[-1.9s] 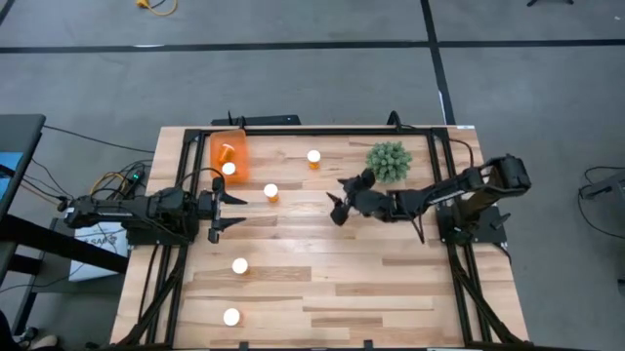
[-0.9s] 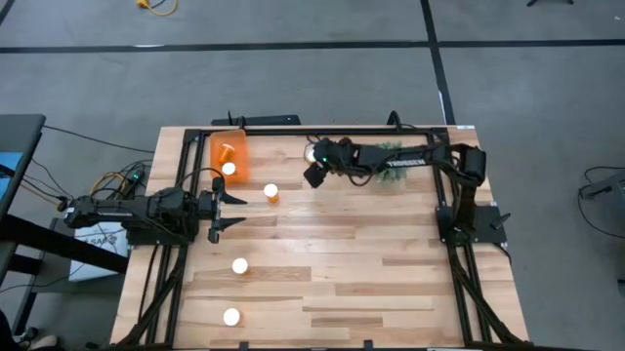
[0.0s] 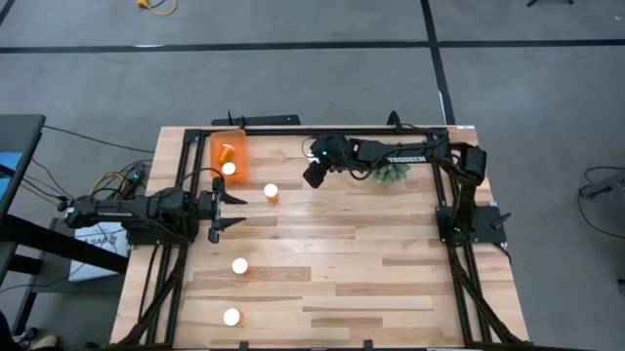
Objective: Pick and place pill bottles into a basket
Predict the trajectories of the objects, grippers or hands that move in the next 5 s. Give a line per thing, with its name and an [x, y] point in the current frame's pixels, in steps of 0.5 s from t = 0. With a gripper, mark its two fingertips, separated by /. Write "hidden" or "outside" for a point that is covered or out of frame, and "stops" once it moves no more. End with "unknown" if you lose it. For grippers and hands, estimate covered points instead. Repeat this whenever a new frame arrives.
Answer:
robot's right gripper: [310, 164]/[316, 156] [310, 164]/[316, 157] [311, 163]/[327, 149] [311, 164]/[325, 150] [303, 171]/[317, 155] [307, 166]/[317, 154] [308, 162]/[313, 156] [306, 165]/[315, 154] stops

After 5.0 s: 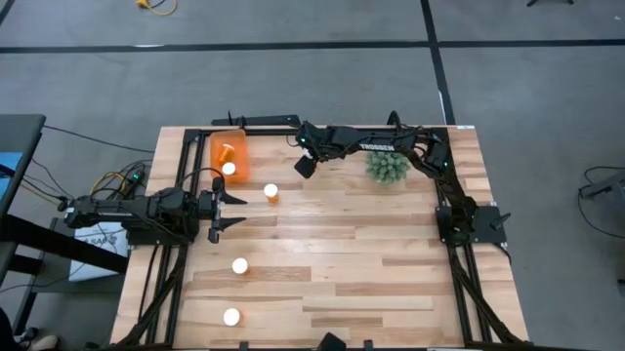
orange pill bottle with white cap: [308, 156] [307, 155] [297, 160] [281, 181] [274, 192] [270, 198] [270, 198] [270, 198] [269, 197] [268, 196] [259, 187]
robot's left gripper: [247, 204]/[246, 218] [247, 204]/[246, 218] [247, 204]/[246, 218] [247, 204]/[246, 218] [248, 193]/[249, 205] [256, 189]/[257, 206] [271, 189]/[273, 208] [276, 189]/[278, 208] [272, 187]/[274, 204] [272, 189]/[274, 200] [271, 186]/[273, 197]
robot's right gripper: [305, 161]/[315, 150] [305, 158]/[312, 150] [293, 161]/[300, 151] [279, 184]/[284, 171] [272, 202]/[276, 188] [271, 201]/[275, 187] [269, 203]/[273, 189] [271, 203]/[274, 189] [271, 202]/[274, 189] [270, 203]/[274, 186] [275, 203]/[279, 181]

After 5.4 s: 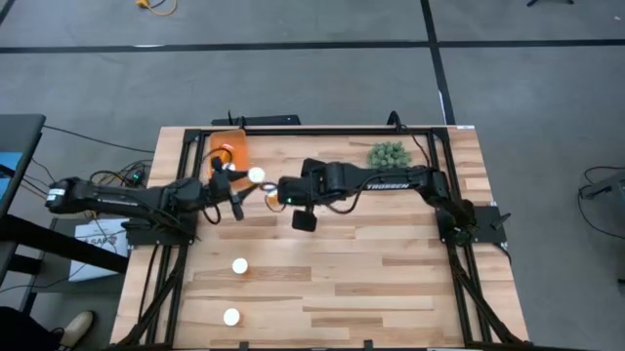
orange pill bottle with white cap: [252, 179] [225, 154] [224, 151] [229, 150] [234, 150] stops
robot's left gripper: [253, 171]/[259, 182] [228, 148]/[236, 156] [226, 146]/[234, 152] [232, 145]/[240, 150] [236, 144]/[244, 148] [236, 143]/[248, 149] [242, 138]/[253, 146] [240, 151]/[246, 163] [232, 167]/[237, 181] [237, 181]/[240, 196] [242, 192]/[244, 208]
robot's right gripper: [297, 209]/[302, 183] [302, 220]/[306, 195] [300, 226]/[305, 201] [293, 229]/[299, 204] [292, 229]/[299, 204] [292, 228]/[299, 203] stops

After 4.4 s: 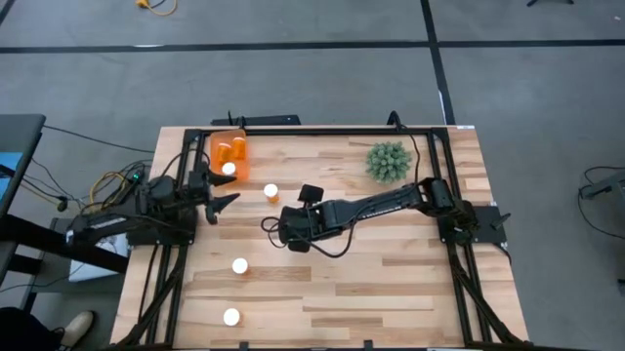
robot's left gripper: [237, 179]/[240, 193] [242, 188]/[244, 204] [244, 204]/[242, 221] [245, 202]/[244, 219] [233, 183]/[239, 195] [233, 183]/[239, 192] [234, 182]/[241, 193] [238, 177]/[245, 188] [241, 174]/[247, 185] stops
robot's right gripper: [292, 224]/[298, 200] [292, 223]/[298, 199] [285, 217]/[287, 193] [274, 210]/[274, 185] [275, 213]/[276, 189] [287, 232]/[287, 208] stops

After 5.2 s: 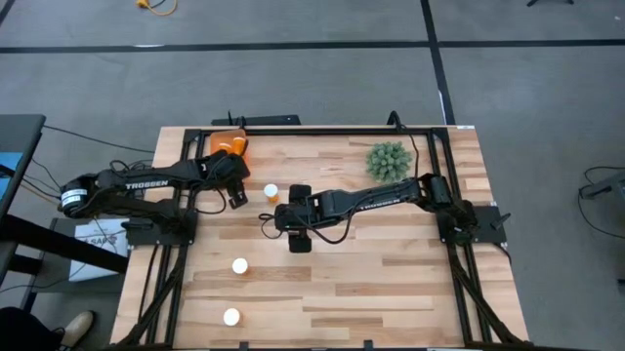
orange pill bottle with white cap: [238, 148] [238, 148] [238, 148] [238, 148] [238, 148] [237, 149] [235, 150] [238, 149] [247, 147] [257, 144] [256, 146]
orange plastic basket: [228, 156] [228, 156] [228, 156] [228, 156] [228, 156] [228, 157] [228, 159] [231, 159] [241, 155] [251, 152] [250, 154]
robot's left gripper: [241, 175]/[244, 182] [241, 183]/[242, 186] [244, 171]/[247, 180] [242, 167]/[245, 178] [244, 171]/[246, 179] [241, 176]/[242, 180] [242, 177]/[242, 177] [252, 184]/[252, 184] [267, 178]/[267, 178] stops

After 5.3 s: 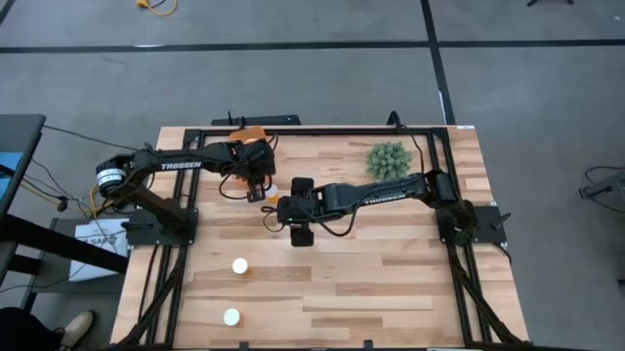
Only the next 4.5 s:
robot's left gripper: [264, 177]/[264, 177] [262, 175]/[263, 179] [266, 169]/[266, 173] [258, 178]/[258, 182] [249, 195]/[248, 200] [245, 202]/[245, 207] [241, 204]/[240, 209] [241, 208]/[241, 213] stops
robot's right gripper: [290, 225]/[290, 200] [290, 225]/[290, 200] [291, 225]/[291, 200] [299, 226]/[299, 202] [301, 219]/[302, 195] [303, 218]/[306, 193] [304, 218]/[307, 193] [304, 218]/[308, 194] [305, 218]/[308, 194] [280, 205]/[286, 181]

